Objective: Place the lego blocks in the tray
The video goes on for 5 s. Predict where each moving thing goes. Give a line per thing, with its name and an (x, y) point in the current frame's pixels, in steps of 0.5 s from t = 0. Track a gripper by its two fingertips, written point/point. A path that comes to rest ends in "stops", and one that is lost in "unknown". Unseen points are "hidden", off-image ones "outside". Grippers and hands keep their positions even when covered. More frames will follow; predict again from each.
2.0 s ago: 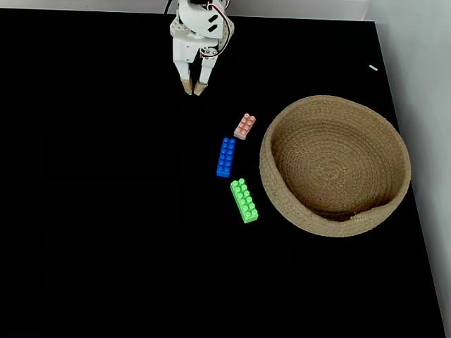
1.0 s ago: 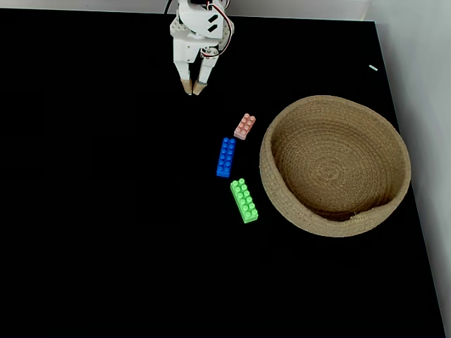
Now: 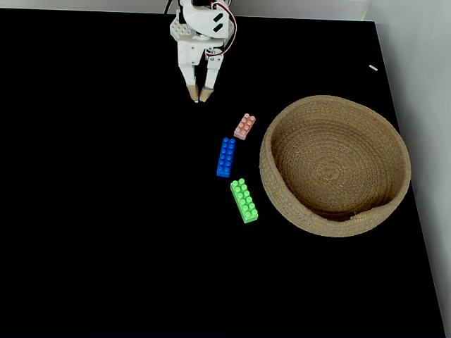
pink lego block: (245, 126) (245, 126) (245, 126) (245, 126) (245, 126) (244, 127) (223, 111) (301, 136) (321, 162) (322, 167) (322, 167)
white robot gripper: (197, 101)/(202, 101) (212, 95)/(230, 102) (220, 108)/(243, 119) (227, 119)/(252, 131) (231, 124)/(256, 136) (235, 127)/(252, 137) (214, 114)/(234, 119) (294, 130)/(327, 123) (250, 132)/(297, 129) (212, 138)/(254, 143) (202, 146)/(237, 155)

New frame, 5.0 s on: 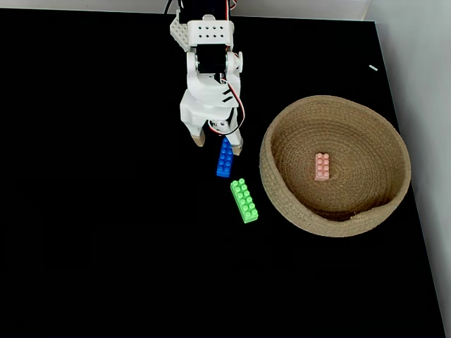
blue lego block: (225, 157) (224, 158) (216, 155) (273, 150) (309, 151) (286, 156) stops
white robot gripper: (202, 146)/(237, 155) (209, 153)/(236, 160) (207, 155)/(227, 161) (262, 151)/(287, 150) (290, 144)/(329, 135) (246, 161)/(289, 155) (224, 183)/(262, 179) (222, 196)/(257, 192) (228, 201)/(257, 199) (228, 202)/(251, 202) (225, 199)/(248, 200)

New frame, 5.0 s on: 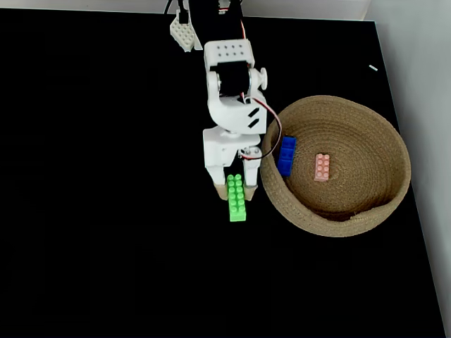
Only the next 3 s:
green lego block: (236, 198) (285, 172) (306, 163) stops
white robot gripper: (225, 199)/(248, 200) (272, 165)/(305, 158) (262, 142)/(295, 137) (233, 124)/(255, 122) (209, 106)/(219, 105) (201, 98)/(206, 98) (200, 95)/(206, 95)

